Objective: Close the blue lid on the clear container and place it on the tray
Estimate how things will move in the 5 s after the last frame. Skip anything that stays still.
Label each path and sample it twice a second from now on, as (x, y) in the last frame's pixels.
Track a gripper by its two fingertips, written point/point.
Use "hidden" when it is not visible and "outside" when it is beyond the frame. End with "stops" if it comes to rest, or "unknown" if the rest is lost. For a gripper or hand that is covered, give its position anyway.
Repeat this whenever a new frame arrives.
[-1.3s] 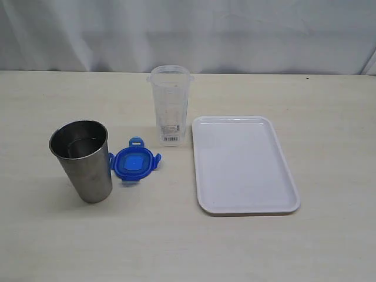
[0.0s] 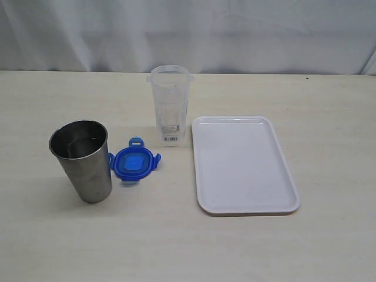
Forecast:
robot's left gripper: outside outside (23, 125)/(71, 144) (38, 148)/(83, 173) (56, 166)/(95, 192) (84, 150)/(116, 179) (89, 144)/(119, 173) (89, 145)/(119, 173) (89, 145)/(119, 173) (92, 148)/(115, 170) (93, 146)/(115, 167)

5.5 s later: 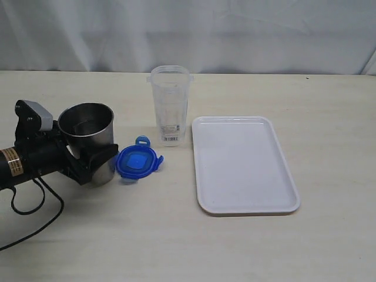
stainless steel cup: (89, 143) (89, 100) (108, 60) (126, 21) (138, 33) (143, 38) (143, 40) stops
robot's left gripper: (93, 128)/(117, 147) (94, 87)/(118, 103) (97, 29)/(123, 44) (126, 6)/(152, 27) (141, 18)/(165, 42) (144, 25)/(164, 55) (145, 23)/(162, 57) (146, 22)/(161, 58) (145, 23)/(157, 60) stops

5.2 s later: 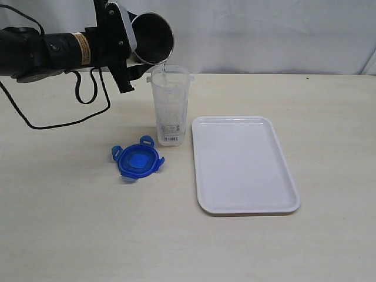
stainless steel cup: (142, 42) (140, 42) (140, 41) (121, 44) (78, 64) (72, 74) stops
robot's left gripper: (145, 22)/(156, 61) (143, 24)/(152, 62) (141, 25)/(155, 61) (117, 34)/(144, 51) (68, 59)/(93, 64) (70, 66)/(94, 73) (71, 67)/(95, 74) (71, 67)/(95, 72) (72, 68)/(98, 74) (70, 68)/(100, 78) (54, 71)/(81, 79)

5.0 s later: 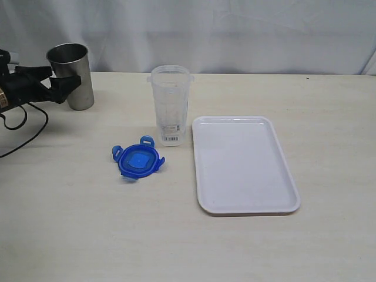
stainless steel cup: (72, 76) (78, 77) (83, 79) stops
robot's left gripper: (54, 71)/(81, 79) (72, 82)/(89, 95) (56, 108)/(70, 113) (36, 94)/(54, 97) (4, 59)/(32, 54) outside outside outside/(15, 118) (32, 126)/(77, 120) (90, 154)/(114, 157) (94, 145)/(119, 147)

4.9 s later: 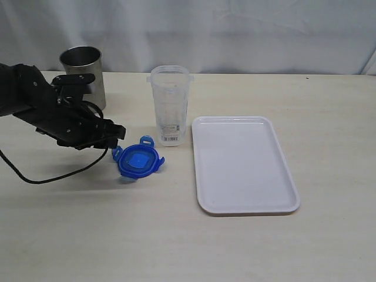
blue clip lid: (138, 160) (138, 160) (140, 160) (141, 160) (140, 157) (135, 152) (102, 116) (96, 57) (117, 18) (149, 14) (167, 28)
robot's left gripper: (94, 144)/(118, 146) (101, 156)/(124, 159) (116, 149)/(130, 150) (116, 151)/(129, 152) (122, 155)/(124, 155) (124, 133)/(126, 134) (93, 107)/(95, 108) (80, 43)/(82, 44) (107, 5)/(109, 6) (136, 3)/(138, 4) (163, 10)/(164, 12)

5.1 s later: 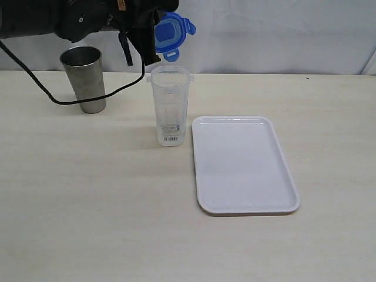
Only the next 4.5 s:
blue clip lid: (168, 32) (165, 46) (154, 39) (147, 12) (163, 32) (140, 15) (147, 25) (155, 32) (166, 36) hidden
robot's left gripper: (164, 15)/(165, 17) (164, 27)/(164, 29) (152, 20)/(153, 22) (155, 6)/(155, 8) (175, 20)/(176, 22) (149, 8)/(150, 10) (156, 11)/(157, 13) (157, 22)/(158, 24) (168, 23)/(168, 25) (166, 25)/(167, 27)

